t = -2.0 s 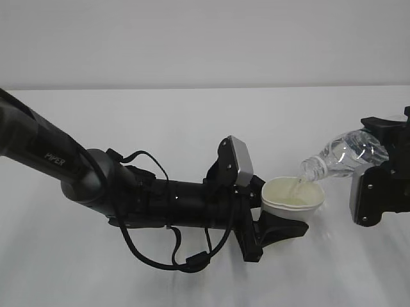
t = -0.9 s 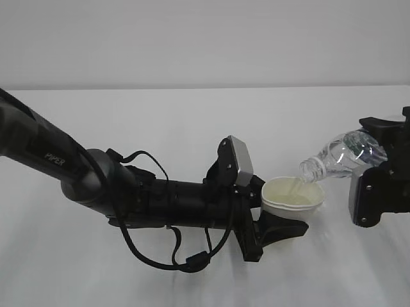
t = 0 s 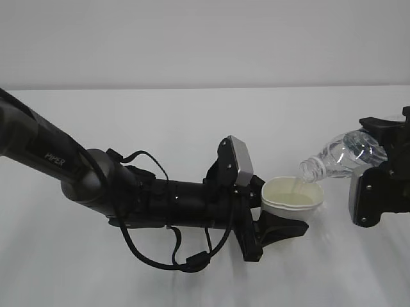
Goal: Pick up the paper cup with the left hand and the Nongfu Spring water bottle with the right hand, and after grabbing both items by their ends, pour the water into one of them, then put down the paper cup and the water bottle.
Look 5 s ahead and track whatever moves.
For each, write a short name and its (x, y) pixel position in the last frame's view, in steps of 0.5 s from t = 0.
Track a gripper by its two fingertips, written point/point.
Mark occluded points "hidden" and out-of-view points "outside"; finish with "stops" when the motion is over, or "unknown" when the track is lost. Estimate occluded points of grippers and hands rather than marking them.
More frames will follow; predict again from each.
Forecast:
white paper cup: (291, 210) (291, 210) (291, 210) (290, 209) (290, 209) (290, 209) (290, 209) (290, 209) (290, 206) (289, 201) (288, 195)
clear water bottle with green label: (362, 150) (362, 150) (361, 151) (361, 152) (360, 151) (360, 151) (360, 151) (360, 152) (360, 149) (364, 139) (372, 129)
robot's left gripper: (295, 204)/(306, 227) (295, 204)/(306, 227) (295, 204)/(306, 227) (295, 203)/(306, 226) (295, 203)/(306, 225) (295, 204)/(306, 226) (295, 204)/(306, 226) (295, 204)/(306, 226) (294, 199)/(305, 221) (293, 196)/(305, 217) (294, 187)/(307, 206)
robot's right gripper: (361, 146)/(364, 122) (361, 146)/(364, 122) (361, 147)/(364, 124) (360, 147)/(363, 124) (359, 146)/(362, 122) (359, 146)/(362, 122) (359, 146)/(361, 123) (359, 148)/(360, 125) (357, 148)/(361, 124) (362, 142)/(376, 118) (363, 135)/(381, 113)

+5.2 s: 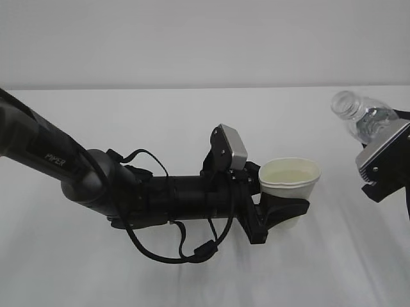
white paper cup: (288, 192) (288, 192) (288, 193) (287, 191) (287, 191) (287, 190) (287, 190) (287, 190) (279, 182) (251, 163) (211, 154)
clear water bottle with green label: (375, 126) (383, 120) (375, 124) (357, 119) (348, 122) (339, 125) (332, 128) (329, 130) stops
robot's left gripper: (294, 186)/(307, 205) (293, 186)/(306, 205) (292, 185)/(305, 206) (291, 184)/(304, 204) (291, 183)/(304, 203) (291, 182)/(304, 202) (291, 182)/(304, 202) (291, 182)/(304, 202) (282, 175)/(295, 193) (255, 158)/(267, 174) (223, 148)/(234, 162)
robot's right gripper: (362, 135)/(383, 114) (360, 132)/(385, 116) (349, 149)/(373, 139) (330, 135)/(352, 129) (318, 135)/(339, 130) (309, 140)/(328, 137) (306, 139)/(327, 136) (302, 146)/(329, 142) (320, 141)/(351, 137) (356, 142)/(393, 137) (369, 159)/(408, 154)

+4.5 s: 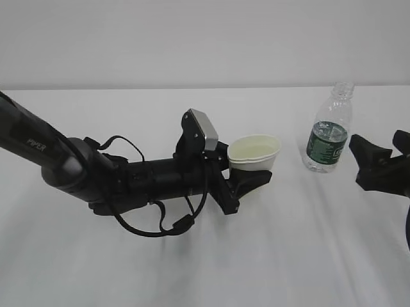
white paper cup: (253, 164) (213, 155) (173, 146) (137, 138) (117, 130) (107, 126) (107, 131) (109, 133) (110, 135) stops
robot's left gripper: (256, 159)/(268, 174) (225, 149)/(236, 163) (174, 137)/(186, 148) (139, 135)/(153, 144) (117, 128)/(134, 135) (106, 124)/(123, 129) (106, 130)/(124, 135) (108, 131)/(126, 135) (109, 132)/(126, 136) (108, 133)/(133, 141) (98, 145)/(125, 152)
robot's right gripper: (354, 142)/(392, 137) (369, 159)/(408, 154) (369, 158)/(408, 154) (369, 158)/(408, 154) (367, 162)/(405, 159) stops

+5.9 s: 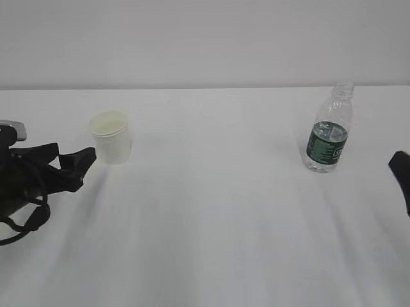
robot's left gripper: (61, 149)/(91, 152) (32, 111)/(67, 114) outside/(24, 73) outside outside stops
robot's right gripper: (392, 161)/outside outside (409, 55)/outside outside outside stops

